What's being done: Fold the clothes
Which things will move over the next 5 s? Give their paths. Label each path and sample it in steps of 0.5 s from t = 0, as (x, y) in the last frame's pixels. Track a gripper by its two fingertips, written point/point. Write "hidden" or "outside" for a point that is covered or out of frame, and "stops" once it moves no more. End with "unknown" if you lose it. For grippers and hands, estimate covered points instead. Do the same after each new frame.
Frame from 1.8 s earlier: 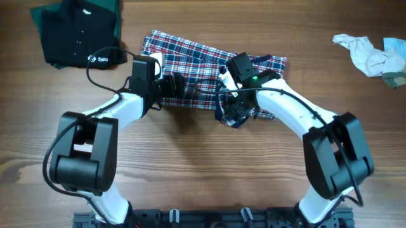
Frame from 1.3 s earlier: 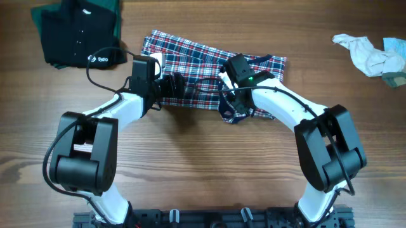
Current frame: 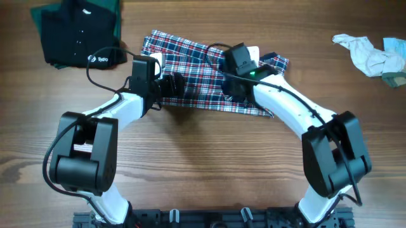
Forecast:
plaid shirt: (213, 78) (212, 78) (210, 78) (211, 78) (209, 79) (197, 80) (197, 80) (197, 80) (200, 80) (203, 81) (214, 81)
robot's left gripper: (159, 84)/(184, 81) (159, 84)/(183, 81) (159, 84)/(183, 81) (159, 84)/(183, 81) (158, 84)/(183, 81) (137, 88)/(162, 81) (110, 74)/(136, 66) (122, 80)/(146, 74) (132, 81)/(149, 76) (152, 85)/(152, 84) (185, 73)/(185, 73)
robot's right gripper: (249, 80)/(250, 80) (218, 96)/(241, 90) (203, 98)/(230, 84) (209, 99)/(215, 96) (217, 95)/(221, 93) (251, 74)/(280, 77) (253, 76)/(282, 79) (253, 78)/(282, 82) (253, 80)/(282, 83) (253, 80)/(282, 83) (260, 79)/(290, 83)

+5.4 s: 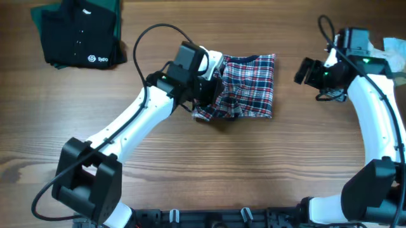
robot's left gripper: (221, 88)/(222, 88) (242, 83)/(243, 84) (220, 76)/(222, 77) (229, 71)/(231, 72) (261, 93)/(262, 94) (259, 87)/(282, 109) (250, 55)/(278, 78) (95, 58)/(125, 39) (76, 65)/(104, 41) stops
robot's right gripper: (297, 77)/(326, 89) (287, 87)/(313, 100) (277, 90)/(301, 101) (275, 91)/(300, 102) (275, 91)/(300, 102) (275, 93)/(300, 104) (281, 87)/(306, 97) (229, 93)/(256, 76) (211, 111)/(232, 89) (216, 106)/(236, 86) (229, 94)/(235, 89)

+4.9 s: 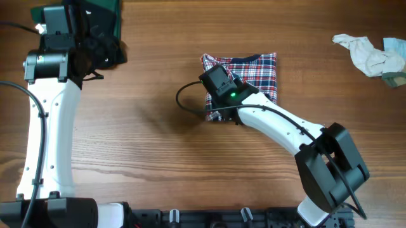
plaid shirt: (240, 88) (240, 87) (244, 84) (245, 82) (245, 82) (245, 82) (245, 82) (245, 82) (245, 82) (239, 83) (227, 83)
robot's left gripper: (77, 67)/(104, 44) (77, 67)/(104, 44) (78, 68)/(106, 45) (86, 71)/(113, 49) (141, 67)/(172, 60) (212, 74)/(215, 74) (234, 93)/(234, 93) (192, 91)/(192, 91) (236, 96)/(236, 96) (241, 95)/(241, 95) (209, 93)/(209, 93)
robot's right gripper: (227, 97)/(237, 88) (237, 81)/(237, 81) (262, 61)/(264, 60) (269, 56)/(294, 51) (236, 77)/(239, 76) (258, 62)/(258, 62) (252, 70)/(252, 70) (276, 67)/(276, 67) stops

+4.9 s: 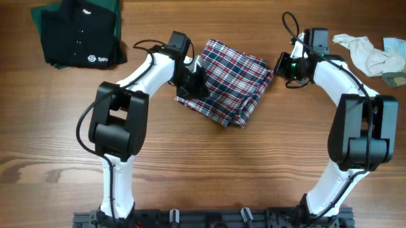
plaid shirt: (227, 83) (227, 83) (228, 83) (225, 83) (220, 83) (215, 83) (197, 81) (223, 88) (246, 93) (242, 91) (241, 91)
robot's left gripper: (210, 94)/(210, 94) (179, 77)/(180, 76) (181, 97)/(207, 83) (196, 117)/(217, 99) (209, 111)/(227, 93) (191, 102)/(194, 97) (158, 100)/(160, 98) (215, 114)/(218, 111) (215, 92)/(234, 78) (188, 85)/(211, 77) (210, 60)/(210, 60)
robot's right gripper: (276, 69)/(276, 69) (276, 69)/(276, 69) (272, 67)/(279, 71) (271, 68)/(279, 72) (271, 70)/(279, 73) (272, 71)/(279, 74) (272, 70)/(279, 73) (271, 70)/(278, 73) (293, 67)/(294, 68) (264, 74)/(264, 75) (243, 116)/(243, 116)

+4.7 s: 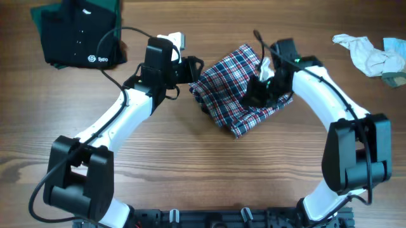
plaid shirt: (240, 91) (241, 91) (241, 91) (239, 90) (234, 88) (233, 87) (235, 86) (236, 87) (228, 83) (187, 63) (145, 43)
robot's left gripper: (192, 62)/(202, 62) (219, 76)/(219, 76) (206, 85)/(206, 85) (200, 97)/(200, 97) (197, 124)/(197, 124) (189, 131)/(189, 131) (177, 79)/(201, 78) (197, 87)/(217, 89) (212, 95)/(212, 95) (184, 64)/(184, 64) (128, 42)/(129, 42)
robot's right gripper: (241, 104)/(241, 104) (246, 116)/(246, 116) (247, 117)/(247, 117) (262, 110)/(262, 110) (262, 93)/(264, 94) (259, 70)/(272, 76) (274, 48)/(299, 59) (278, 61)/(304, 73) (277, 63)/(302, 75) stops

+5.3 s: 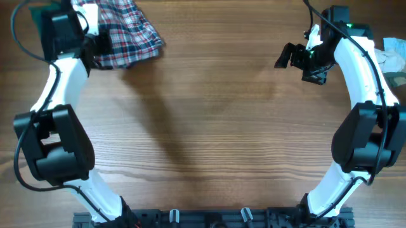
plaid shirt: (121, 30) (94, 27) (77, 40) stops
robot's left gripper: (104, 32)/(105, 32) (65, 24)/(65, 24) (8, 25)/(43, 22) (67, 16)/(67, 16) (68, 28)/(68, 28) (71, 30)/(71, 30) (60, 12)/(76, 7) (30, 21)/(58, 9) (33, 102)/(75, 88) (41, 111)/(84, 96) (44, 114)/(86, 99)
robot's right gripper: (276, 66)/(302, 78) (276, 67)/(302, 78) (276, 69)/(301, 81) (275, 69)/(300, 82) (274, 68)/(299, 81) (274, 69)/(299, 82) (274, 67)/(299, 79) (282, 49)/(309, 62) (278, 81)/(316, 86) (324, 136)/(364, 142) (317, 135)/(357, 142)

